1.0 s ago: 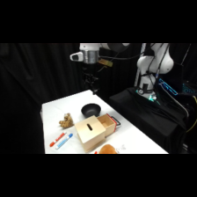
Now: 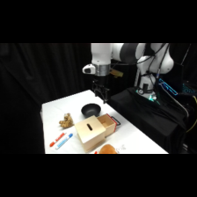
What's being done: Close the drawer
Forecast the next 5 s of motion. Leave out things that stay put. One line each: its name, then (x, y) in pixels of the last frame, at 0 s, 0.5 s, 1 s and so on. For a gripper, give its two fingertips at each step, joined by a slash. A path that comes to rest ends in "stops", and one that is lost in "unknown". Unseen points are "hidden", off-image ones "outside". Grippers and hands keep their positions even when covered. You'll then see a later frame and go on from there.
wooden drawer with red front: (104, 126) (104, 126) (104, 126) (104, 126) (104, 126) (104, 126) (104, 126) (104, 126) (101, 127) (99, 128) (95, 130)
gripper: (96, 96)/(104, 103) (104, 100)/(112, 108) (109, 106)/(118, 114) (112, 110)/(121, 118) (115, 114)/(124, 122) (115, 117)/(123, 125) (113, 118)/(120, 126) (113, 121)/(120, 129) (113, 122)/(120, 130) (109, 122)/(116, 131) (103, 123)/(109, 132)

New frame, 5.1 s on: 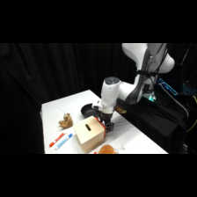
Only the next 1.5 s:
gripper: (101, 123)/(108, 132) (96, 122)/(102, 132) (97, 118)/(105, 128) (96, 106)/(104, 114)

